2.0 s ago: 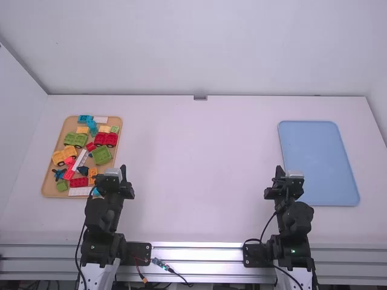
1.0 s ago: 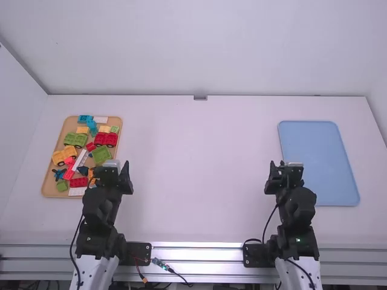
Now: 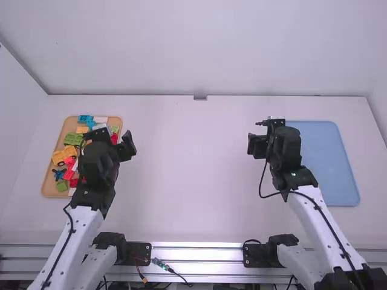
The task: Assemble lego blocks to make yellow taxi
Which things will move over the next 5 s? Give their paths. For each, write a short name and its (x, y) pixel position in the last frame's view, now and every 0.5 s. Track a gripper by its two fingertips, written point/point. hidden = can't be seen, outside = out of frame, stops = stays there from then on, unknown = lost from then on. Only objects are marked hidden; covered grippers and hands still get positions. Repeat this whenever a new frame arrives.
robot's left gripper: (106, 139)/(128, 134) (98, 125)/(121, 111) (76, 127)/(91, 108) (59, 149)/(63, 126) (66, 146)/(69, 123) (66, 156)/(62, 134) (74, 163)/(70, 143) (75, 163)/(68, 146) (79, 169)/(71, 154) (78, 165)/(68, 150) (73, 163)/(63, 147)
robot's right gripper: (249, 135)/(272, 133) (239, 130)/(264, 126) stops

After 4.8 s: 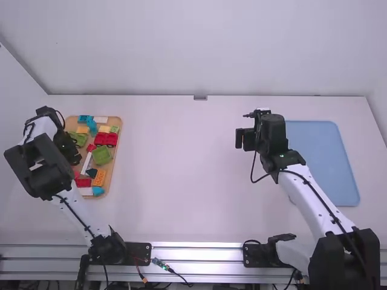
robot's left gripper: (76, 165)/(68, 149) (72, 163)/(60, 150) (66, 165)/(53, 153) (59, 165)/(46, 155) (64, 165)/(53, 156) (74, 170)/(63, 159) (77, 172)/(59, 161) (74, 172)/(55, 161) (77, 171)/(59, 160) (75, 162)/(55, 150) (77, 175)/(58, 165)

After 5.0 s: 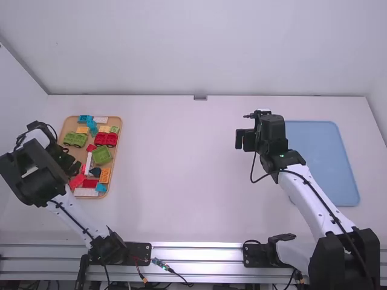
yellow wheeled car base: hidden hidden hidden hidden (66, 162) (80, 139) (105, 125) (148, 122) (172, 153) (196, 183) (197, 185)
robot's left gripper: (77, 175)/(58, 165) (75, 176)/(55, 166) (73, 174)/(62, 169) (73, 173)/(62, 168) (67, 169)/(59, 162) (67, 148)/(67, 136) (98, 126)/(109, 117) (140, 129)/(153, 130) (176, 162)/(178, 176) (191, 176)/(188, 189) (192, 180)/(190, 193)
robot's right gripper: (236, 132)/(262, 129) (236, 132)/(262, 130) (236, 132)/(262, 130) (236, 132)/(262, 130) (236, 132)/(262, 130) (236, 132)/(262, 130) (235, 132)/(261, 130) (238, 131)/(264, 130) (239, 135)/(265, 134) (259, 138)/(286, 144) (257, 138)/(284, 143)

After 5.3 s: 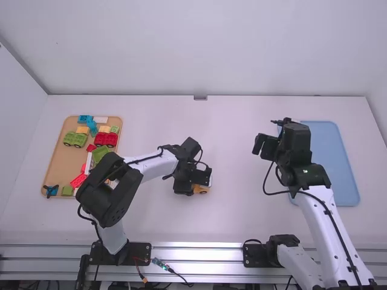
robot's left gripper: (192, 179)/(190, 194) (192, 175)/(189, 197) (175, 128)/(179, 152) (98, 68)/(125, 76) (88, 85)/(112, 78) (86, 110)/(102, 98) (99, 121)/(102, 117) (96, 128)/(101, 118) (97, 129)/(102, 118) (101, 131)/(105, 120) (103, 135)/(107, 125)
robot's right gripper: (256, 138)/(283, 143) (256, 138)/(283, 143) (255, 138)/(282, 143) (254, 138)/(281, 143) (249, 138)/(275, 142) (247, 138)/(274, 142) (246, 138)/(273, 141) stops

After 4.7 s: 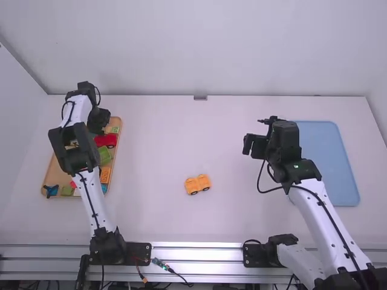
pale yellow brick: (106, 129) (107, 129) (107, 128) (111, 121) (114, 113) (121, 108) (136, 112) (142, 126) (153, 162) (160, 174) (168, 185)
robot's left gripper: (102, 134)/(106, 123) (103, 133)/(107, 125) (104, 130)/(106, 125) (103, 124)/(105, 119) (95, 117)/(98, 112) (118, 106)/(123, 102) (131, 112)/(136, 109) (135, 120)/(141, 118) (157, 162)/(159, 167) (164, 178)/(163, 184) (171, 183)/(170, 189)
robot's right gripper: (244, 138)/(271, 140) (244, 138)/(270, 140) (244, 138)/(270, 141) (244, 138)/(270, 141) (243, 138)/(269, 141) (242, 138)/(268, 140) (242, 137)/(268, 138) (241, 138)/(267, 138) (240, 138)/(266, 138) (240, 141)/(266, 139) (234, 141)/(258, 134)

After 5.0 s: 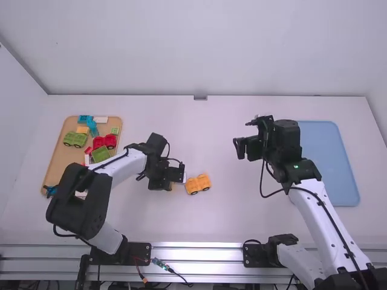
robot's left gripper: (171, 183)/(170, 189) (171, 179)/(170, 188) (172, 170)/(172, 192) (179, 165)/(172, 188) (174, 162)/(170, 187) (175, 167)/(172, 192) (175, 165)/(172, 189) (175, 165)/(172, 189) (174, 168)/(171, 192) (174, 170)/(171, 194) (174, 174)/(171, 195)
robot's right gripper: (234, 141)/(258, 134) (223, 159)/(241, 142) (219, 168)/(234, 148) (214, 174)/(224, 150) (208, 191)/(208, 166) (203, 191)/(199, 167) (202, 194)/(197, 172) (201, 194)/(197, 178) (198, 190)/(197, 177) (197, 188)/(198, 175) (204, 192)/(205, 178)

